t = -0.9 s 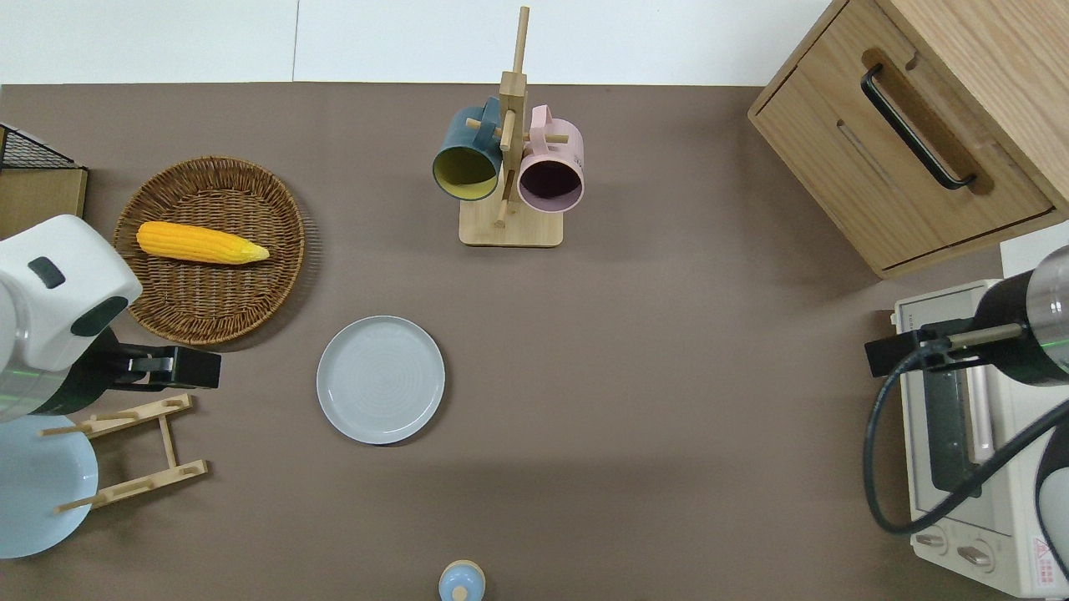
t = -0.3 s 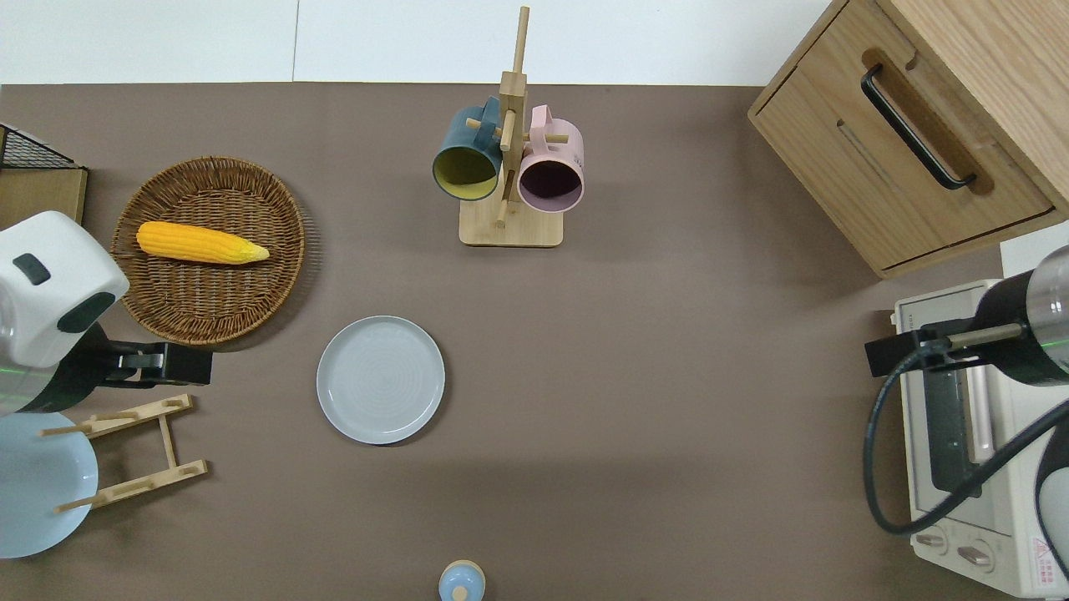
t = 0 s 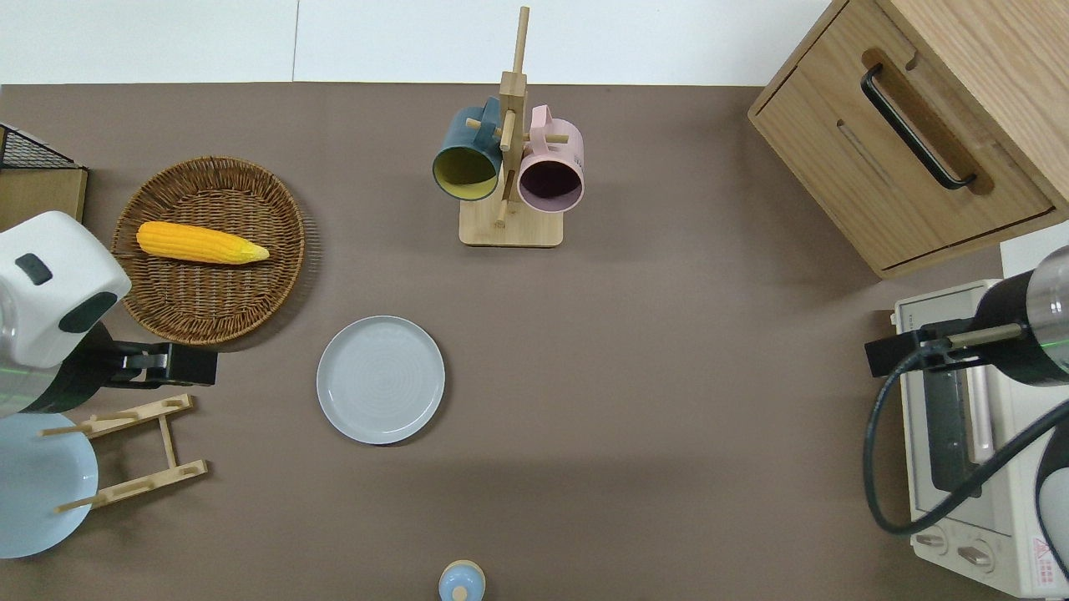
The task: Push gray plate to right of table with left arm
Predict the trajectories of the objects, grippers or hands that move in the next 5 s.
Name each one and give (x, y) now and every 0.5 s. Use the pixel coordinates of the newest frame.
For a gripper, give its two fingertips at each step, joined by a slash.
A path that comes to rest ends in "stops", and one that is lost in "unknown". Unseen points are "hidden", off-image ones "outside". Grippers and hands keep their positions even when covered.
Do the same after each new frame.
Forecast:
gray plate: (381, 379) (381, 379) (381, 379) (381, 379) (381, 379) (382, 379) (389, 379) (404, 376) (479, 383) (564, 388) (611, 390)
robot's left gripper: (207, 375)/(108, 377) (224, 374)/(130, 377) (264, 355)/(186, 359) (299, 361)/(230, 369) (324, 365)/(263, 373) (359, 377)/(309, 381) (354, 383)/(321, 386) (343, 383)/(341, 383) (412, 392)/(410, 392) (513, 406)/(511, 407) (574, 410)/(571, 411)

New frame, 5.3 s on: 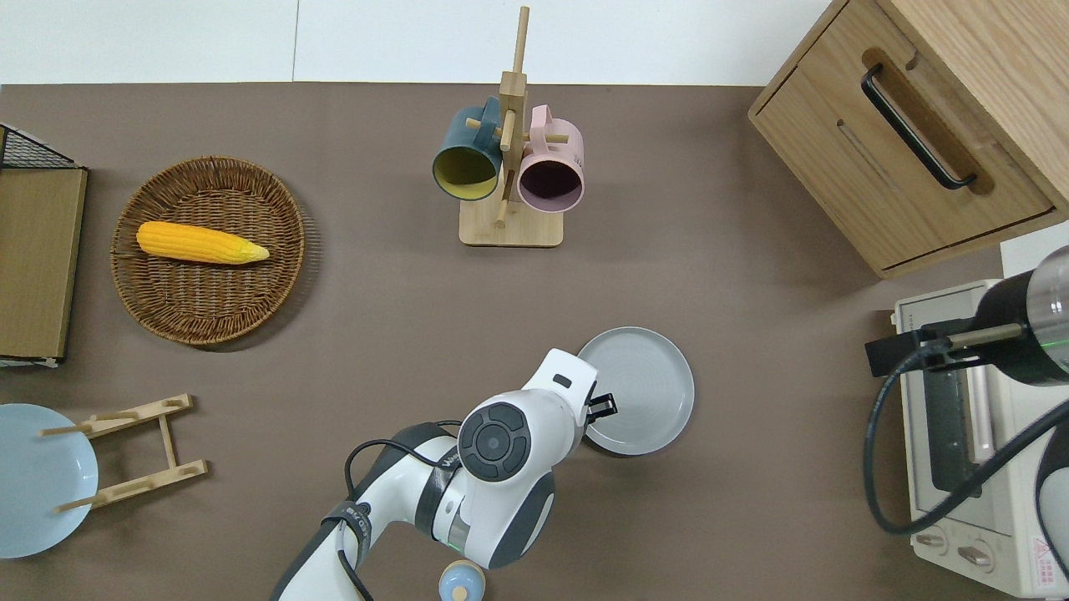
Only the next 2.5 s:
robot's left gripper: (597, 407)/(563, 418) (524, 390)/(463, 396) (371, 360)/(299, 354) (221, 350)/(128, 343) (181, 354)/(81, 350) (188, 352)/(89, 348)

